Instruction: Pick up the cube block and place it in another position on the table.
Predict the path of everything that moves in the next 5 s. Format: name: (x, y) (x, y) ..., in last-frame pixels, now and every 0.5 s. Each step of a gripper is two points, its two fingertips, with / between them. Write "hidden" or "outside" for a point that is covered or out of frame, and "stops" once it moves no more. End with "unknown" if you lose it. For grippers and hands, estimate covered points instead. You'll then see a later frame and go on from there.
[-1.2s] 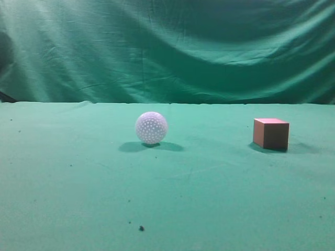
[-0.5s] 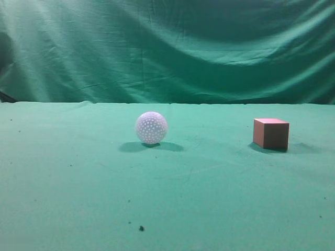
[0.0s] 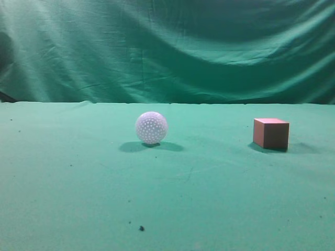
pink cube block: (271, 133) (271, 133) (271, 133) (271, 133) (271, 133) (271, 133) (269, 131) (262, 121) (254, 111) (255, 114) (255, 116)
black robot gripper: outside outside outside outside outside (269, 100)/(295, 103) (250, 125)/(293, 128) (247, 119)/(279, 120) (245, 113)/(266, 113) outside outside

